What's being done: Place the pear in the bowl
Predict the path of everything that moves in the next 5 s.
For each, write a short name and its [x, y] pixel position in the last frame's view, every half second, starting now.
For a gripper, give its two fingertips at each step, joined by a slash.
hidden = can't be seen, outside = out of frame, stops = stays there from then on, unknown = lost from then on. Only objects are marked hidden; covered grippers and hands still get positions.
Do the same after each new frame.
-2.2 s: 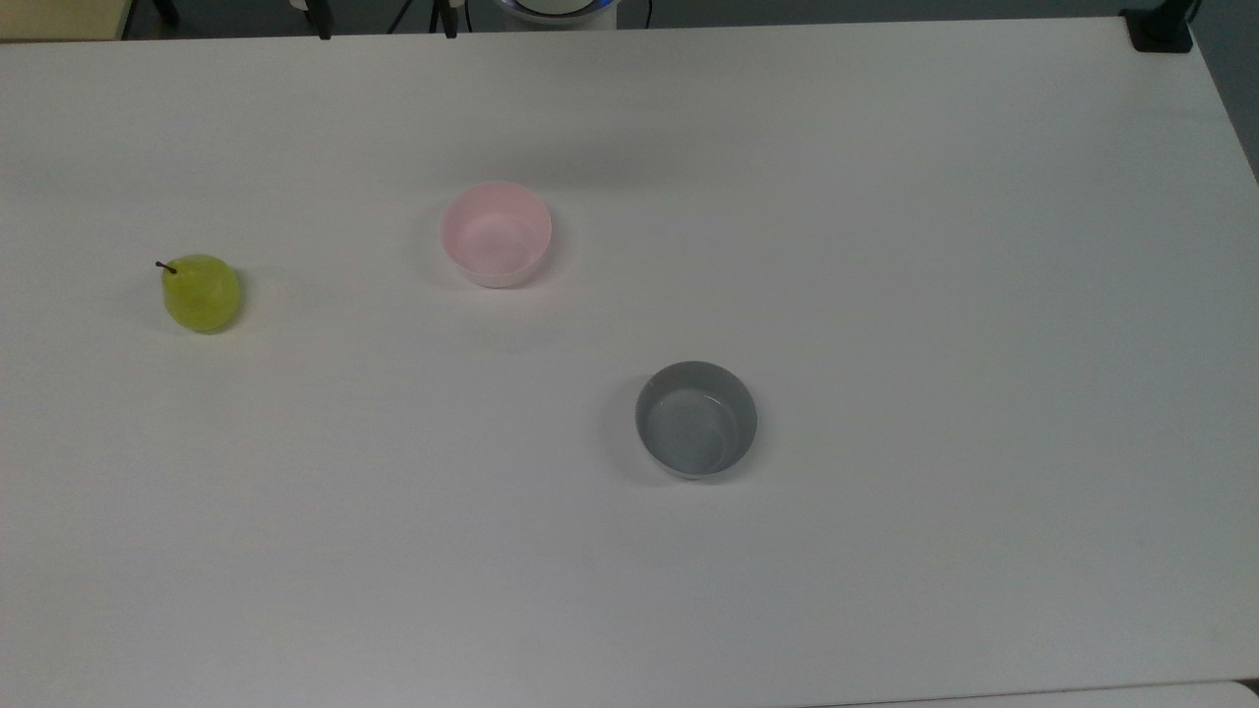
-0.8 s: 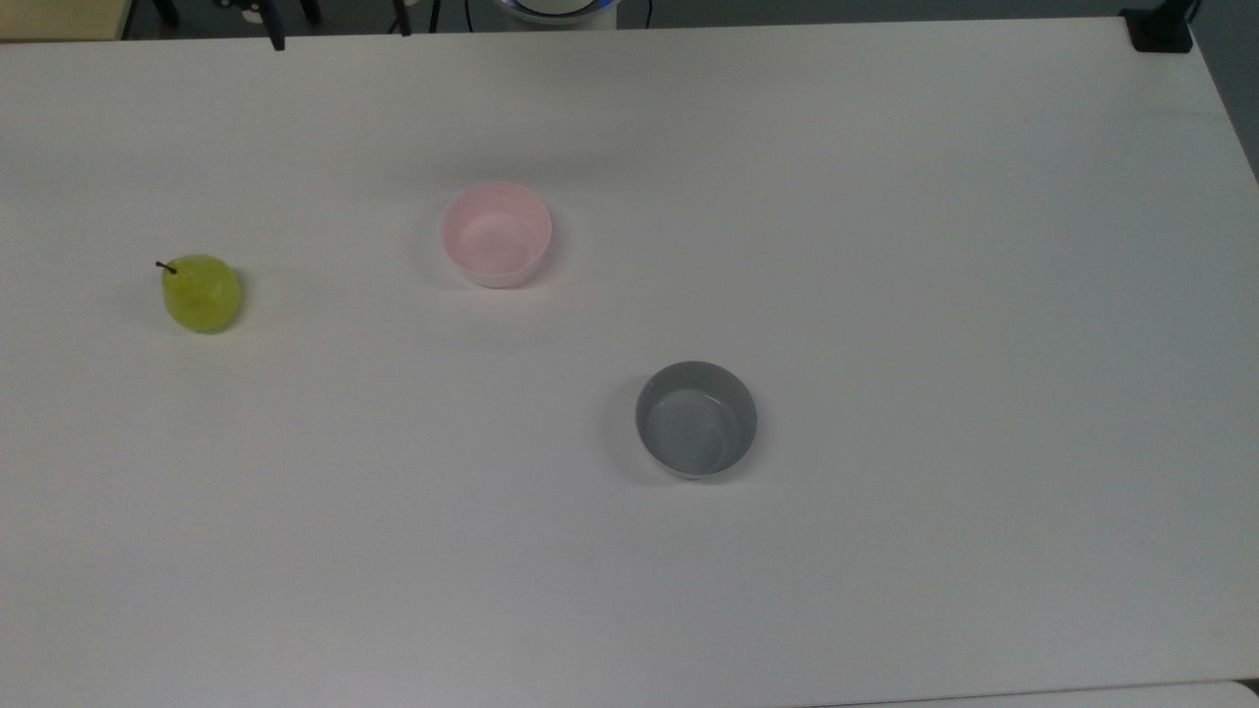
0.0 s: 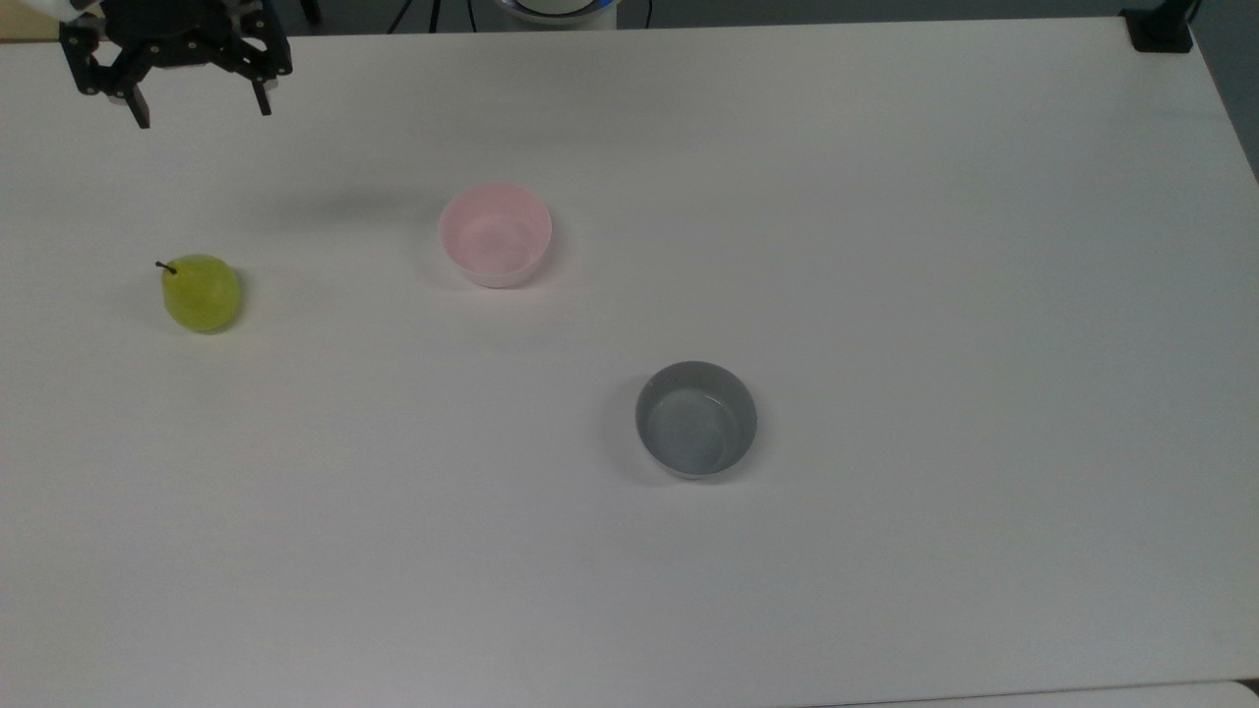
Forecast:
green pear: [201, 293] [201, 293] [201, 293] [201, 293] [201, 293] [203, 293] [203, 292] [204, 237] [247, 163] [306, 89] [395, 115]
black robot gripper: [144, 126]/[266, 112] [113, 161]/[226, 151] [118, 221]/[224, 211] [118, 261]/[219, 252] [128, 286]/[223, 278] [153, 296]/[229, 289] [162, 294]/[229, 288] [161, 240]/[234, 234] [202, 167]/[281, 160] [261, 95]/[343, 85] [354, 121]/[428, 110]

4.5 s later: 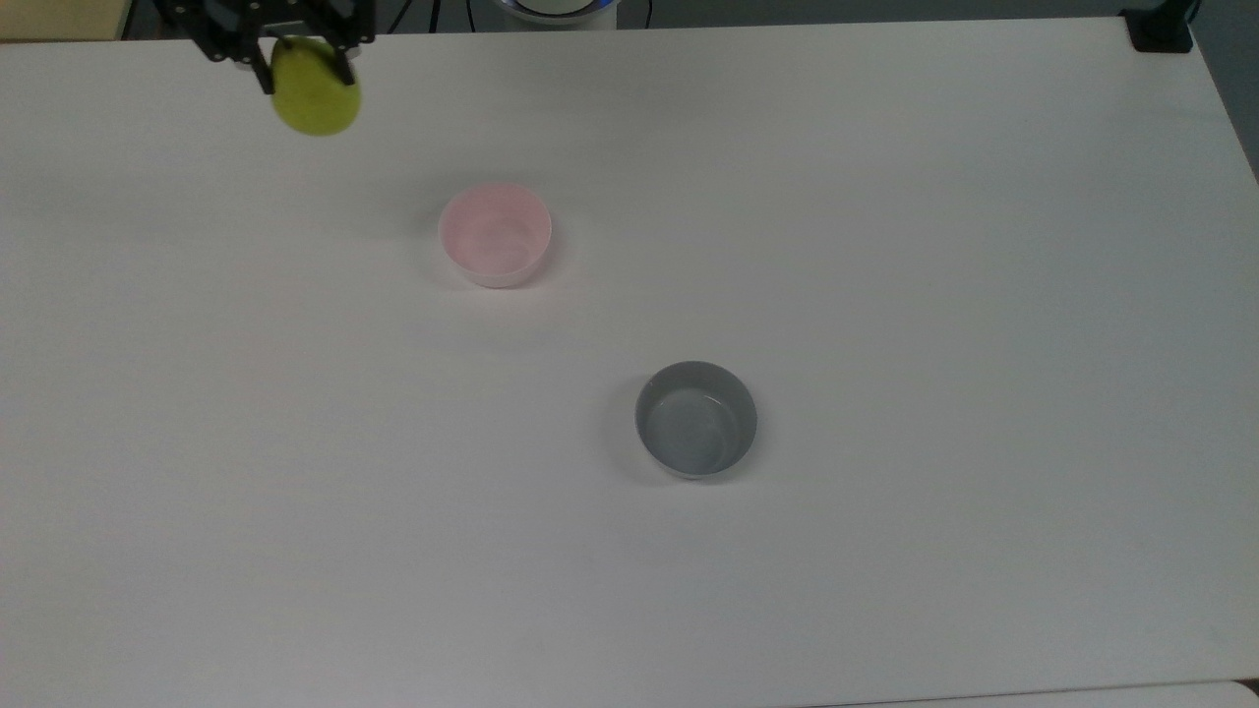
green pear: [315, 87] [402, 118] [484, 152] [490, 219] stops
black robot gripper: [270, 92]/[350, 83] [362, 124]/[435, 112] [449, 157]/[516, 144] [457, 223]/[519, 211] [459, 242]/[520, 230] [458, 239]/[522, 227] [425, 222]/[520, 204] [378, 165]/[486, 149] [336, 101]/[453, 91] [325, 67]/[447, 60] [325, 63]/[449, 57]

